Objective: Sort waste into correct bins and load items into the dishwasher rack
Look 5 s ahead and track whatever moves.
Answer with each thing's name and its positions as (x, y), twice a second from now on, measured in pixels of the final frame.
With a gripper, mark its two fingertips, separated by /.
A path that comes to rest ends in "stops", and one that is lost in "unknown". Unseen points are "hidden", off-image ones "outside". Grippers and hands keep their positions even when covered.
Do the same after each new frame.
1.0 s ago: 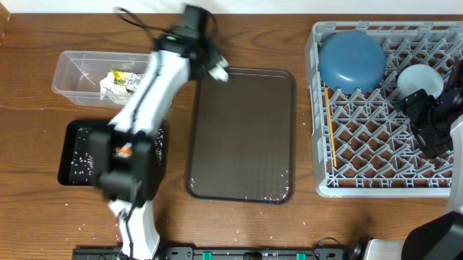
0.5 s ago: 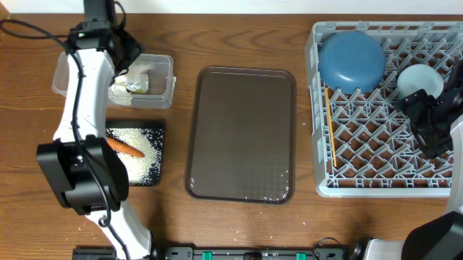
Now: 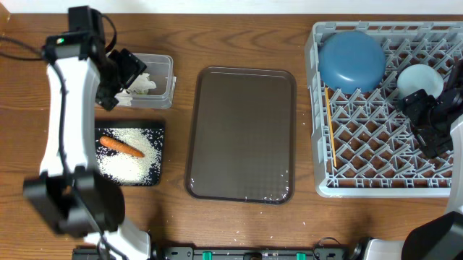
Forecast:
robot's left gripper: (119, 98)/(141, 72) (128, 168)/(153, 140) (131, 184)/(157, 156) (138, 178)/(169, 160) (155, 168)/(186, 168) (153, 152)/(187, 159) (154, 143)/(190, 155) (137, 146)/(173, 147) (131, 148)/(166, 145) stops
robot's right gripper: (400, 111)/(421, 145) (400, 111)/(421, 145) (400, 111)/(421, 145) (400, 112)/(421, 145) (400, 112)/(421, 146) (400, 112)/(421, 146) (400, 112)/(421, 146) (400, 112)/(421, 146) (400, 112)/(421, 146) (400, 112)/(421, 146) (398, 102)/(418, 135)

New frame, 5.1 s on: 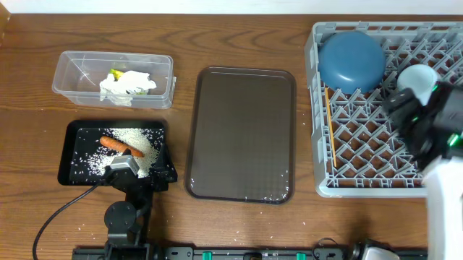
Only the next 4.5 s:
robot's right gripper: (388, 99)/(409, 130) (352, 124)/(382, 137) (347, 141)/(382, 146) (341, 147)/(380, 148) stops

